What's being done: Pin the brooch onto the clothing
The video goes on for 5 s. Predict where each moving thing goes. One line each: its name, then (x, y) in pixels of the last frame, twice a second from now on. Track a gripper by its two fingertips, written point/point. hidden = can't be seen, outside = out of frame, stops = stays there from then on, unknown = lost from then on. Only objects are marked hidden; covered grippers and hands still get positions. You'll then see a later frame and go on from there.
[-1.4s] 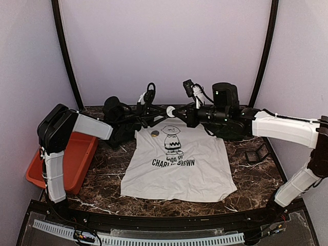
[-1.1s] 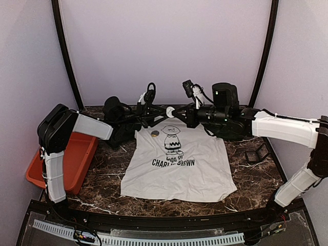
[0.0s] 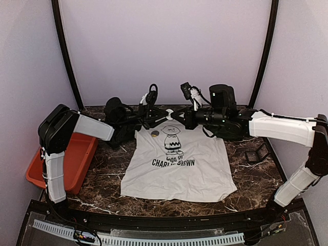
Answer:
round white brooch: (170, 114) (170, 114) (169, 111) (169, 112) (173, 113) (188, 113) (210, 120) (213, 127) (214, 128) (213, 130) (211, 133)
robot's left gripper: (169, 117)/(168, 114) (169, 117)/(168, 114) (168, 114)/(168, 113) (169, 115)/(168, 113) (165, 120)/(163, 115) (145, 102)/(156, 101) (150, 102)/(163, 113) (180, 117)/(188, 129) (185, 129)/(193, 136) (187, 132)/(195, 136) (189, 136)/(191, 137)
robot's right gripper: (172, 115)/(172, 115) (172, 114)/(172, 114) (171, 112)/(171, 112) (171, 112)/(171, 112) (172, 113)/(173, 113) (186, 115)/(186, 115) (209, 120)/(209, 120) (215, 126)/(215, 126) (216, 127)/(216, 127) (215, 128)/(215, 128) (214, 129)/(214, 129)

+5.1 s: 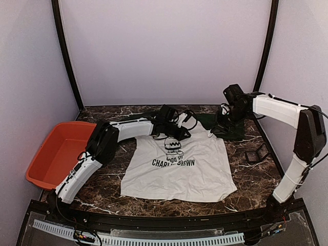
round white brooch: (211, 134) (206, 135) (200, 137) (197, 138) (198, 139) stops
robot's left gripper: (190, 136)/(190, 137) (188, 139)/(188, 139) (189, 142)/(189, 142) (189, 143)/(189, 143) stops
robot's right gripper: (212, 132)/(212, 132) (201, 136)/(201, 137) (197, 137)/(197, 137) (197, 138)/(197, 138) (198, 140)/(198, 141) (199, 140)/(199, 140) (200, 140)/(200, 140) (199, 140)/(200, 140) (197, 141)/(197, 142) (199, 139)/(199, 139) (198, 141)/(198, 141)

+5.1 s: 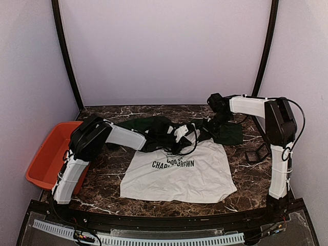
round white brooch: (197, 141) (197, 141) (196, 140) (195, 142) (194, 144) stops
robot's left gripper: (191, 144)/(191, 144) (191, 144)/(191, 145) (191, 145)/(191, 145) (191, 145)/(191, 145) (190, 146)/(191, 146) (190, 147)/(190, 148) (190, 147)/(190, 148) (188, 146)/(189, 151) (183, 142)/(185, 149) (184, 142)/(186, 151) (187, 141)/(189, 149)

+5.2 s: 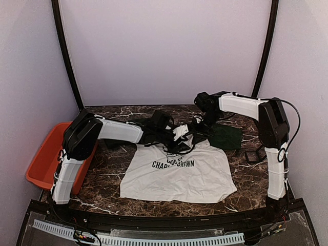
robot's left gripper: (187, 140)/(189, 149) (186, 140)/(187, 148) (187, 139)/(188, 148) (188, 139)/(189, 147) (187, 139)/(187, 148) (187, 141)/(188, 150) (181, 139)/(186, 149) (178, 142)/(183, 152) (182, 145)/(186, 154) (184, 148)/(184, 149) (183, 149)/(183, 149)

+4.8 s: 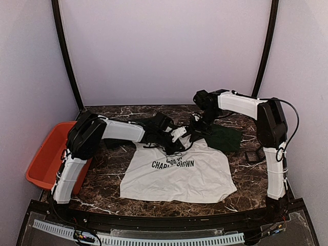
round white brooch: (190, 142) (189, 143) (188, 146) (186, 148) (185, 151) (185, 152) (185, 152) (185, 153) (184, 152) (182, 151) (181, 150)
robot's left gripper: (184, 149)/(184, 149) (183, 147)/(183, 147) (182, 148)/(182, 149) (181, 149)/(181, 150) (181, 150)/(181, 150) (181, 150)/(181, 151) (181, 151)/(181, 152) (181, 150)/(182, 150) (184, 143)/(185, 146) (184, 138)/(186, 147) (171, 124)/(178, 133)
robot's right gripper: (191, 142)/(191, 142) (190, 142)/(190, 142) (189, 145)/(189, 145) (187, 147)/(187, 147) (185, 149)/(185, 149) (185, 151)/(185, 151) (184, 152)/(185, 152) (185, 152)/(186, 152) (185, 151)/(185, 151) (184, 152)/(184, 152) (183, 145)/(183, 145)

